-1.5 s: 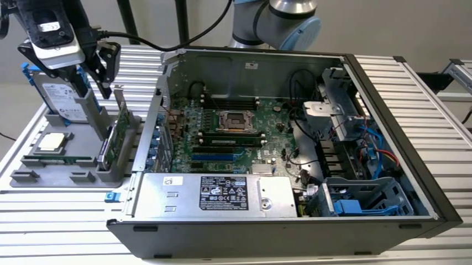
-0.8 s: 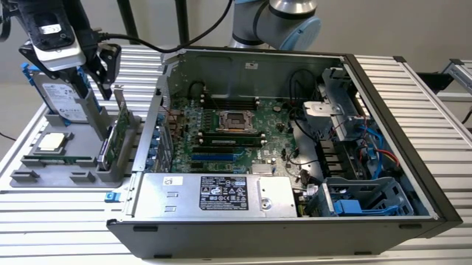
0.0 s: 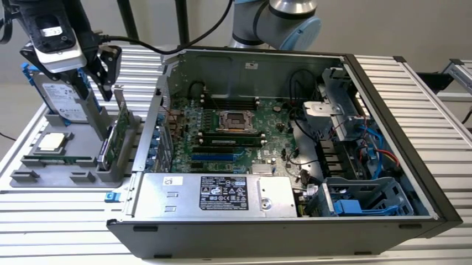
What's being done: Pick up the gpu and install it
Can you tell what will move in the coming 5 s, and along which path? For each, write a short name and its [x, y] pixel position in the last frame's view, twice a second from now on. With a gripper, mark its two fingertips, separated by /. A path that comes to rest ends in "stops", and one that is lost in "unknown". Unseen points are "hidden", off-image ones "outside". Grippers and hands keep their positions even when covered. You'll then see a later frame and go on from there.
black two-finger gripper: [84, 99]/[108, 101] [84, 100]/[108, 102] [85, 100]/[108, 102] [85, 100]/[108, 102] [85, 101]/[108, 102] [85, 102]/[109, 104] [86, 103]/[109, 105] [86, 105]/[110, 106] [87, 106]/[110, 107] stops

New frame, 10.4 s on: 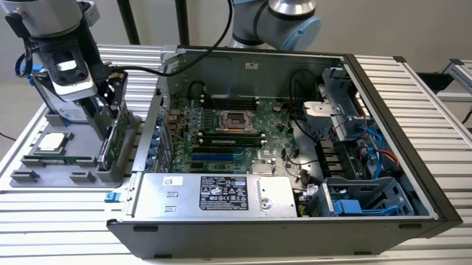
black two-finger gripper: [92, 117]/[114, 118] [93, 118]/[115, 118] [93, 118]/[115, 119] [93, 119]/[115, 119] [93, 120]/[115, 120] [94, 121]/[116, 122] [95, 122]/[116, 123] [95, 123]/[116, 124] [96, 125]/[117, 126] stops

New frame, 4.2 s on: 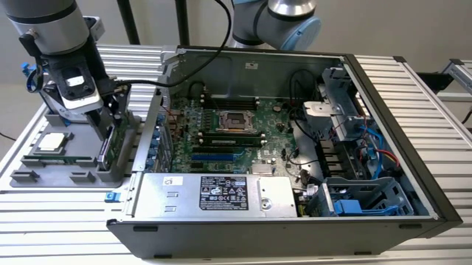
black two-finger gripper: [96, 126]/[117, 127] [96, 127]/[118, 128] [97, 128]/[118, 129] [97, 129]/[119, 130] [98, 130]/[119, 131] [99, 131]/[119, 132] [99, 132]/[120, 132] [100, 133]/[120, 133] [100, 134]/[121, 134] stops

